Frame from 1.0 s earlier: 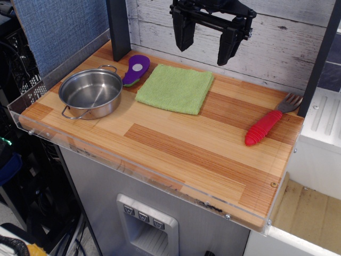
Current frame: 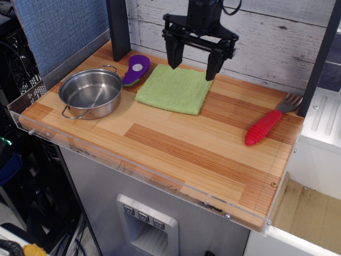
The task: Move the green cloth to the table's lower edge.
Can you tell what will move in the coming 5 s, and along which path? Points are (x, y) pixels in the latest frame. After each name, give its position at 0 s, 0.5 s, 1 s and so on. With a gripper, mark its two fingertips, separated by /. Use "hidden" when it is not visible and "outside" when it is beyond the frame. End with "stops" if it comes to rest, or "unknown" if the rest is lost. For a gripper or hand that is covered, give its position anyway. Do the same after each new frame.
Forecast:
green cloth: (176, 89) (176, 89) (176, 89) (176, 89) (179, 86) (189, 108) (199, 130) (192, 145) (183, 154) stops
black robot gripper: (174, 68)/(209, 81) (162, 76)/(196, 85) (151, 87)/(183, 95) (149, 94)/(180, 102) (153, 94)/(183, 101) (161, 114)/(192, 125) (170, 134)/(201, 149) (164, 138)/(196, 154) (161, 130)/(195, 147) (166, 82)/(204, 97) (160, 61)/(201, 75)

